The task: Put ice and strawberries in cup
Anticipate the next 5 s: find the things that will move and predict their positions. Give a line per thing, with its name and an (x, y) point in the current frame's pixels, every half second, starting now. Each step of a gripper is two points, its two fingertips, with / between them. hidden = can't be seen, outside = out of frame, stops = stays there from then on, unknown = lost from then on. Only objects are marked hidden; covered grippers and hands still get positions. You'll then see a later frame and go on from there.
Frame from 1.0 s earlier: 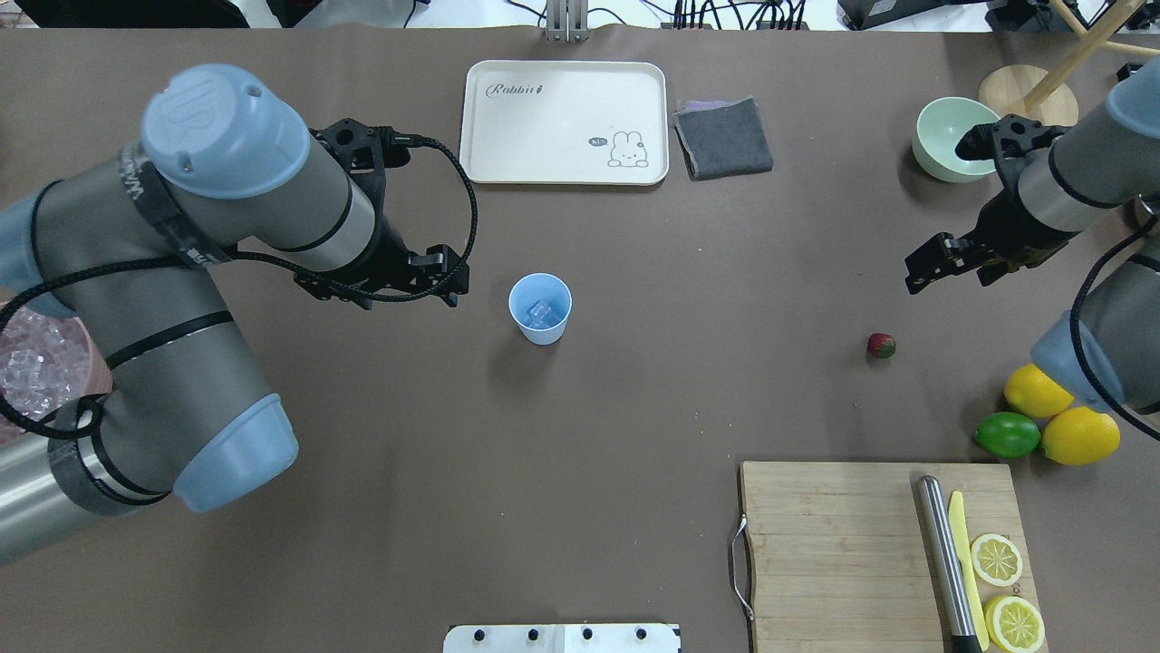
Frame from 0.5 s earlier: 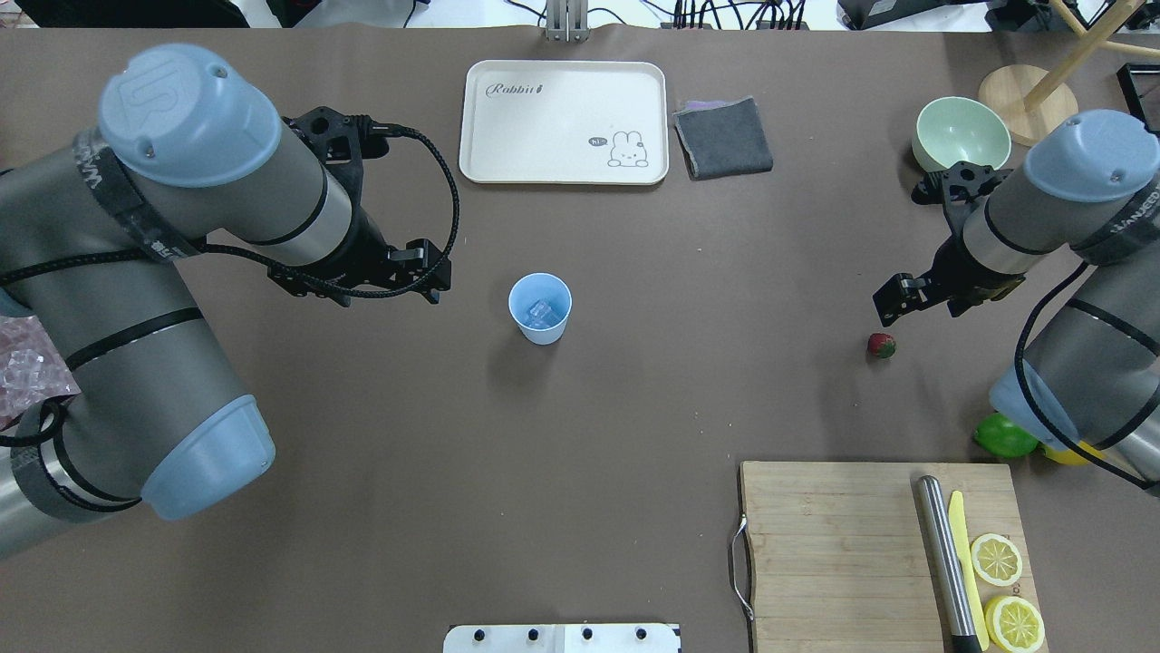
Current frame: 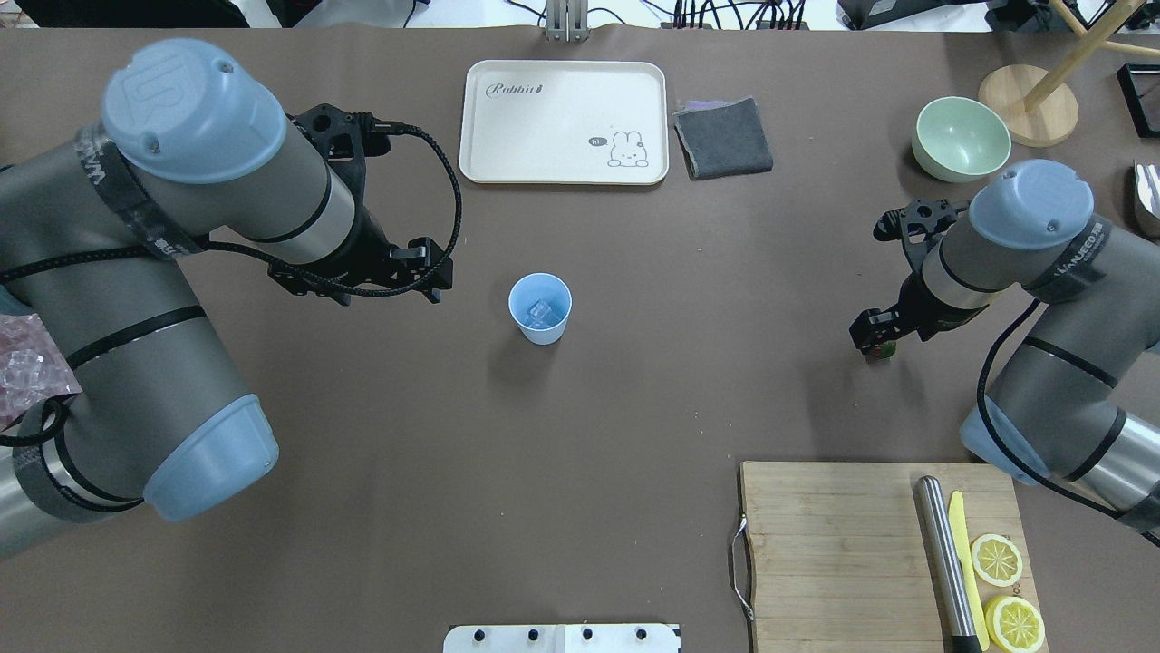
red strawberry: (881, 346) hidden hidden hidden hidden hidden hidden (533, 308) stops
robot's left gripper: (352, 296)/(433, 294) (350, 295)/(431, 293) (335, 281)/(418, 278) (219, 219)/(301, 233) (103, 205)/(188, 222) (57, 209)/(145, 223) (57, 210)/(144, 223) (57, 209)/(144, 222) outside/(36, 194) outside outside
robot's right gripper: (854, 350)/(908, 337) (858, 354)/(897, 344) (860, 347)/(880, 341) (731, 335)/(754, 333) (566, 343)/(591, 342) (527, 324)/(552, 323) (527, 304)/(551, 304) (508, 300)/(571, 299) (592, 251)/(667, 250) (907, 215)/(984, 200) outside

